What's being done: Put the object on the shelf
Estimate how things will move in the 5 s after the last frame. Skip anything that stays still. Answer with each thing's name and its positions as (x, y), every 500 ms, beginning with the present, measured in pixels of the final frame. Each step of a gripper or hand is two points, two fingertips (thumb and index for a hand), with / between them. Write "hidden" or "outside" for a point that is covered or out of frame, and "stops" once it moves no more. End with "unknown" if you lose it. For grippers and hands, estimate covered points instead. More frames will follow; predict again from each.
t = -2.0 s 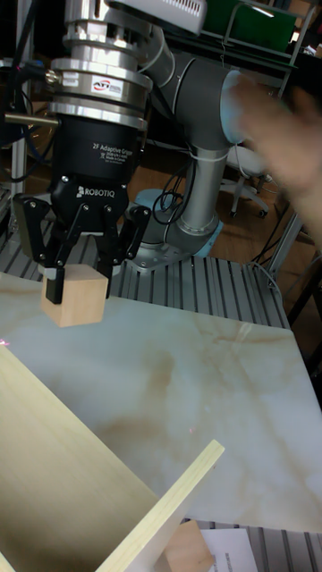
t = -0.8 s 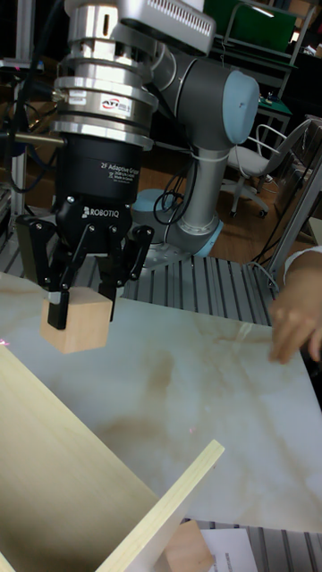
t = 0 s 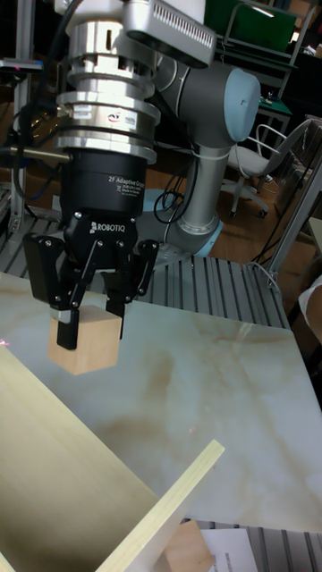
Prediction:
wooden cube: (84, 339) (83, 343) (80, 345) (71, 344) (69, 343) (69, 343) (61, 339) (43, 330) (25, 322) (28, 319) (31, 316)
black two-finger gripper: (67, 347)/(116, 338) (68, 352)/(115, 340) (66, 354)/(112, 341) (58, 351)/(102, 338) (56, 350)/(101, 337) (56, 350)/(101, 337) (48, 346)/(93, 334) (31, 337)/(73, 326) (13, 329)/(53, 318) (16, 326)/(56, 316) (19, 324)/(61, 313)
human hand: outside outside (320, 354)/(320, 355) (320, 367)/(319, 370) outside outside outside outside outside outside (320, 374)/(317, 377)

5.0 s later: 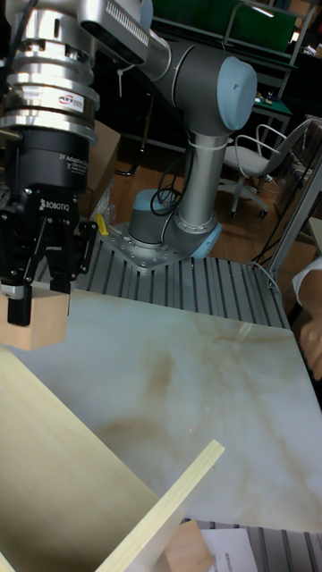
wooden cube: (31, 316) (16, 316) (5, 319) (2, 324) (1, 335) (0, 343) (0, 352) (0, 358) (0, 362) (0, 364) (0, 365)
black two-finger gripper: (19, 324)/(61, 313) (6, 323)/(44, 314) (0, 326)/(28, 317) (0, 332)/(21, 323) (0, 342)/(15, 332) (0, 350)/(11, 339) (0, 359)/(5, 347) (0, 366)/(1, 353) (0, 371)/(1, 357) (0, 375)/(2, 359) (0, 377)/(3, 359)
human hand: (320, 374)/(317, 377) (314, 406)/(302, 410) (310, 422)/(295, 427) stops

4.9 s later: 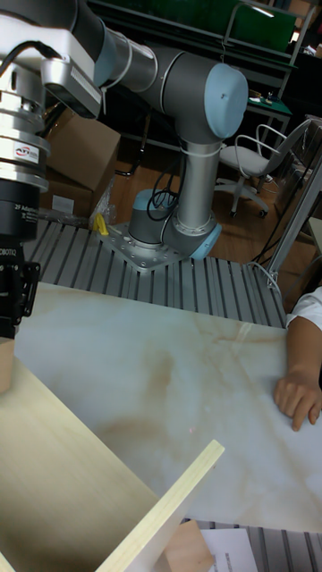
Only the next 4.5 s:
wooden cube: (0, 365) hidden hidden hidden hidden hidden hidden hidden hidden (7, 304)
light wooden shelf: (65, 493) (65, 493) (65, 493) (65, 493) (65, 493) (65, 493) (65, 493) (65, 493) (66, 468) (67, 426)
black two-finger gripper: (0, 377)/(4, 359) (0, 378)/(1, 358) (0, 367)/(7, 348) (0, 339)/(23, 322) (18, 309)/(45, 298) (53, 282)/(70, 279) (84, 279)/(96, 277) (114, 276)/(122, 275) (127, 271)/(132, 271) (128, 264)/(133, 264)
human hand: (312, 422)/(296, 429) (312, 423)/(296, 429) (312, 423)/(296, 429) (311, 423)/(295, 429) (310, 424)/(295, 429) (309, 424)/(294, 429) (243, 437)/(218, 439) (177, 449)/(141, 449) (136, 427)/(98, 430) (113, 381)/(78, 390)

